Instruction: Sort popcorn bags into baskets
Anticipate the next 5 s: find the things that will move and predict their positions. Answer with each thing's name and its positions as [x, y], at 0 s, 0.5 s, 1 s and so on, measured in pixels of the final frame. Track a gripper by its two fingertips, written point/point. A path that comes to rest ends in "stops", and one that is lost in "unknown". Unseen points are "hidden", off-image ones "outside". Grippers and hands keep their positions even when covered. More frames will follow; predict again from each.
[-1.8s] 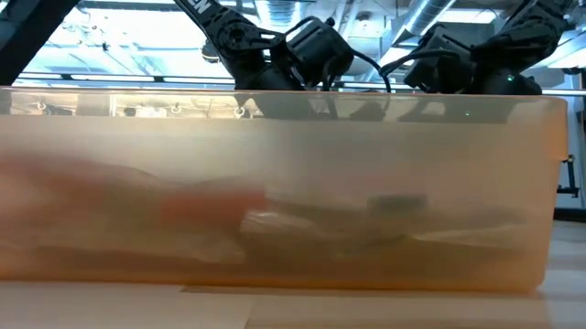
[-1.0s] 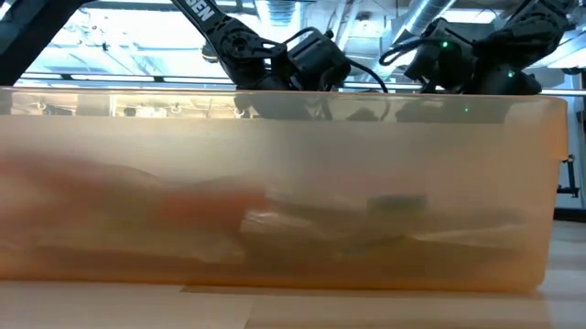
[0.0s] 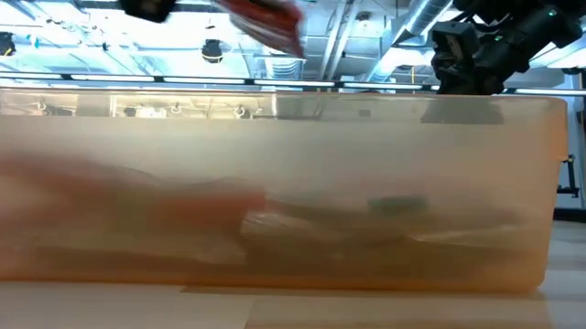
red wrapped popcorn bag: [252, 9] [162, 63] [123, 108] [150, 144] [156, 170] stops
left gripper: [227, 0]/[233, 0] [168, 57]/[184, 54] [127, 98]/[167, 91] [142, 97]/[200, 82] [179, 99]/[221, 78] [176, 143]/[223, 130] [177, 183]/[227, 177] [190, 196]/[237, 192] [197, 196]/[239, 192] [203, 196]/[240, 192] [205, 196]/[240, 192]
right gripper: [419, 154]/[456, 159] [421, 154]/[457, 159] [421, 154]/[458, 159] [416, 152]/[453, 158] [382, 155]/[421, 162] [320, 165]/[358, 172] [271, 179]/[307, 186] [276, 195]/[304, 199] [271, 182]/[293, 186] [267, 176]/[284, 180] [272, 193]/[285, 196]

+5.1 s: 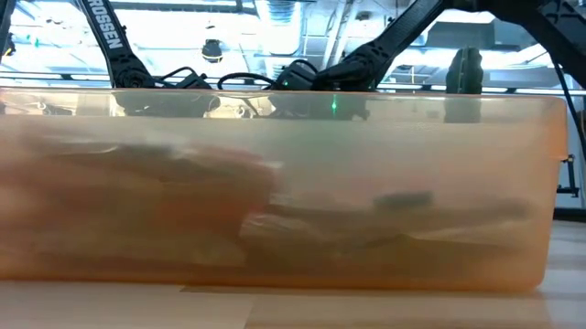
red wrapped popcorn bag: hidden hidden hidden hidden [288, 60] [335, 53] [353, 96] [346, 136] [355, 150] [350, 174] [350, 174]
left gripper: [206, 196]/[240, 192] [223, 191]/[230, 188] [237, 162]/[244, 159] [249, 110]/[254, 106] [268, 50]/[272, 41] [301, 52]/[306, 34] [311, 91]/[327, 60] [296, 116]/[331, 72] [293, 101]/[328, 59] [293, 90]/[320, 63] [277, 138]/[314, 119]
right gripper: [273, 196]/[286, 199] [281, 181]/[293, 184] [320, 103]/[328, 105] [367, 42]/[372, 44] [405, 20]/[409, 23] [407, 23]/[412, 26] [406, 27]/[410, 30] [406, 28]/[410, 31] [406, 29]/[410, 31] [406, 29]/[410, 32] [404, 126]/[415, 129]

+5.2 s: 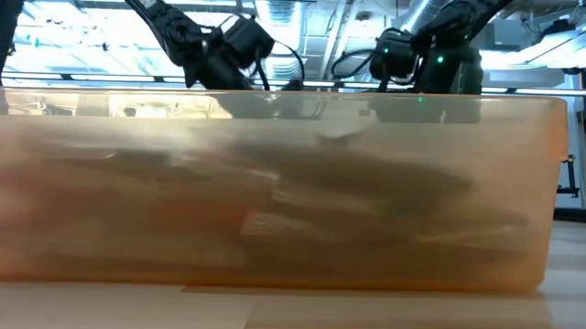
red wrapped popcorn bag: [350, 174] [350, 174] [350, 174] [350, 174] [350, 174] [350, 174] [350, 174] [364, 174] [386, 174] stops
red wrapped popcorn bag: hidden hidden hidden hidden hidden [308, 117] [212, 90] [166, 84] [154, 93] [130, 124] [130, 126]
left gripper: [270, 157]/[311, 142] [270, 183]/[311, 173] [278, 188]/[314, 181] [297, 161]/[321, 154] [316, 134]/[327, 128] [290, 109]/[296, 100] [199, 87]/[209, 72] [160, 84]/[176, 65] [154, 93]/[179, 73] [95, 79]/[197, 80] [156, 69]/[211, 26]
right gripper: [403, 164]/[417, 168] [383, 183]/[395, 186] [372, 182]/[383, 184] [374, 151]/[383, 154] [376, 121]/[383, 123] [379, 100]/[385, 103] [384, 95]/[390, 97] [386, 93]/[393, 95] [387, 93]/[394, 95] [387, 93]/[394, 95] [386, 109]/[394, 111]

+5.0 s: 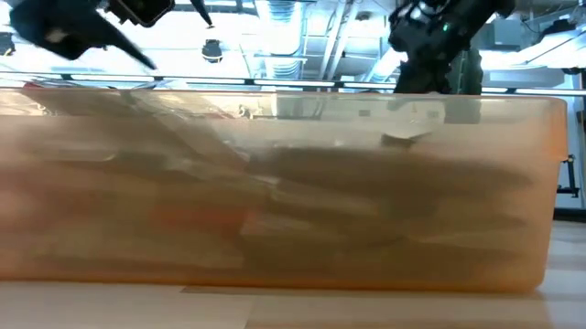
red wrapped popcorn bag: hidden hidden hidden hidden hidden hidden hidden hidden hidden [278, 135] [294, 71]
left gripper: [156, 69]/[211, 26] [175, 124]/[227, 97] [194, 179]/[243, 168] [204, 201]/[250, 196] [209, 201]/[251, 196] [217, 201]/[246, 197] [229, 201]/[236, 198] [244, 162]/[249, 158] [258, 123]/[262, 118] [273, 84]/[275, 78] [281, 14]/[283, 9]
right gripper: [386, 109]/[394, 111] [357, 147]/[366, 149] [328, 186]/[339, 188] [315, 199]/[326, 201] [312, 195]/[323, 198] [299, 196]/[311, 198] [279, 199]/[291, 201] [310, 147]/[320, 149] [341, 94]/[349, 96] [372, 41]/[377, 44] [390, 35]/[396, 38]

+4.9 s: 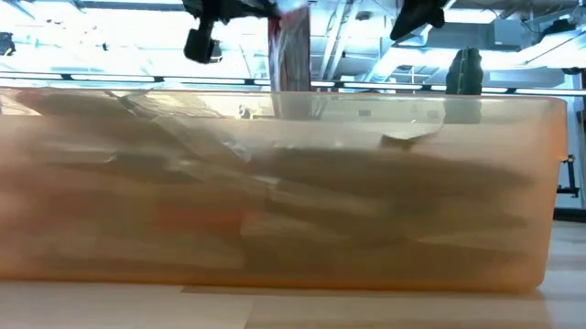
red wrapped popcorn bag: [291, 78] [307, 44] [374, 44] [414, 46] [420, 49] [410, 64] [415, 82] [421, 101] [424, 109] [425, 112] [425, 118]
left gripper: [277, 17]/[279, 11] [293, 0]/[299, 0] [368, 0]/[375, 0] [399, 0]/[407, 0] [399, 6]/[408, 0] [372, 31]/[388, 0] [320, 32]/[337, 0] [269, 34]/[286, 0] [241, 32]/[259, 0] [234, 28]/[252, 0] outside
right gripper: [389, 37]/[395, 40] [395, 27]/[400, 30] [396, 27]/[402, 30] [396, 27]/[402, 30] [398, 26]/[403, 28] [403, 17]/[409, 19] [403, 10]/[410, 11] [403, 3]/[411, 3] [413, 33]/[437, 40] [414, 52]/[450, 67] [393, 16]/[418, 32]

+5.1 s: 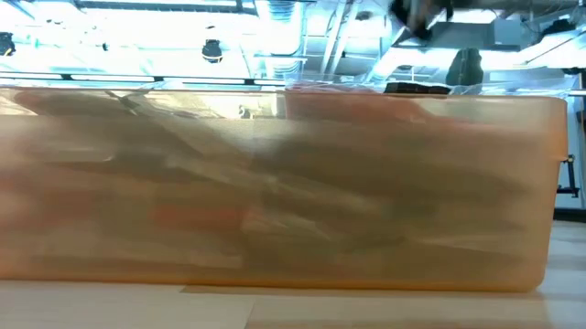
left gripper: outside outside outside [155, 48]/[142, 12] [142, 20]/[113, 6] [151, 66]/[144, 40] [145, 86]/[150, 73] stops
right gripper: [388, 9]/[412, 26] outside outside [487, 16]/[494, 16] [513, 20]/[520, 12] [478, 37]/[483, 41] [470, 73]/[476, 78] stops

